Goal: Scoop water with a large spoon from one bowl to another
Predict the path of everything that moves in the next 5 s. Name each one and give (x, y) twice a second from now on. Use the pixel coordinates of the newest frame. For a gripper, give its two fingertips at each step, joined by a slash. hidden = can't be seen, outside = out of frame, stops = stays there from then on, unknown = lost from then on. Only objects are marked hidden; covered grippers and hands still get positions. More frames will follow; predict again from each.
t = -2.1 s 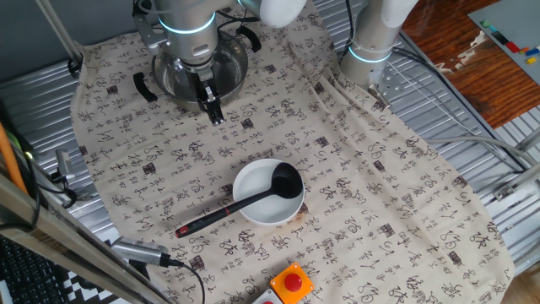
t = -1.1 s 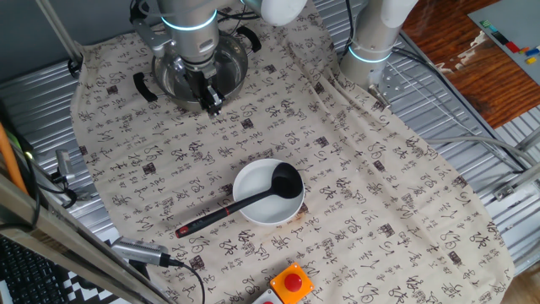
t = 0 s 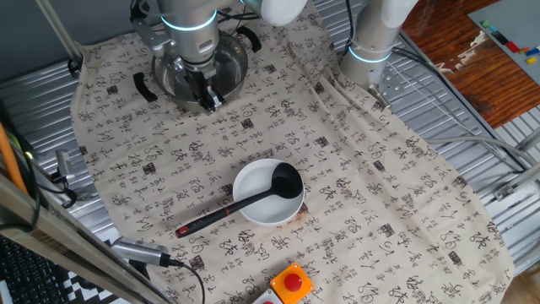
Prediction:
gripper: (209, 113)/(209, 113) (211, 112)/(211, 112) (211, 112)/(211, 112) (192, 121)/(192, 121) (191, 121)/(191, 121) (192, 121)/(192, 121) (193, 122)/(193, 122) (206, 146)/(202, 141) (211, 160)/(209, 156) (212, 160)/(209, 156) (223, 189)/(213, 176)

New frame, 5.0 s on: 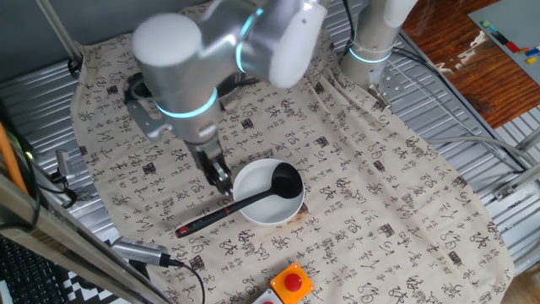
gripper: (222, 188)/(212, 176) (232, 195)/(221, 178) (226, 186)/(226, 185) (228, 188)/(225, 185) (233, 211)/(219, 195) (231, 218)/(219, 199) (231, 217)/(218, 199) (231, 218)/(218, 200) (223, 224)/(210, 205) (222, 227)/(210, 209) (220, 230)/(208, 212)

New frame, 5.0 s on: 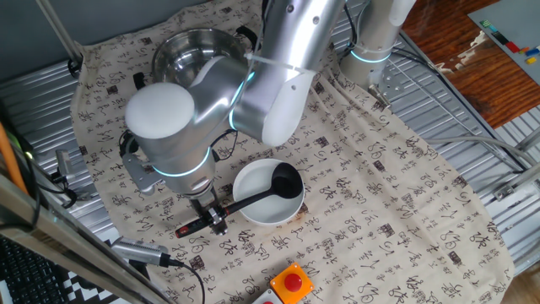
gripper: (220, 230)/(208, 212) (219, 227)/(209, 214) (216, 224)/(211, 218) (216, 223)/(212, 217) (217, 223)/(212, 216) (218, 223)/(213, 217) (216, 220)/(211, 214) (216, 217)/(211, 211) (217, 215)/(212, 209) stops

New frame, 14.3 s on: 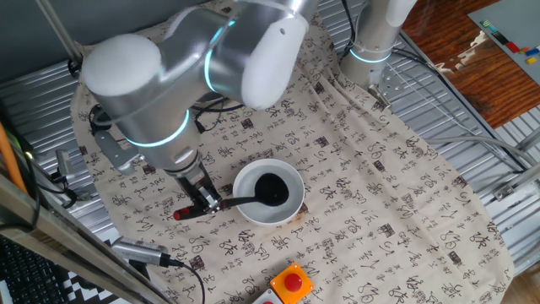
gripper: (213, 208)/(207, 202) (213, 208)/(207, 202) (213, 207)/(207, 202) (215, 207)/(209, 201) (216, 206)/(211, 201) (220, 205)/(214, 199) (220, 204)/(214, 199) (220, 204)/(214, 199) (223, 202)/(217, 197) (226, 198)/(220, 193) (226, 196)/(221, 191)

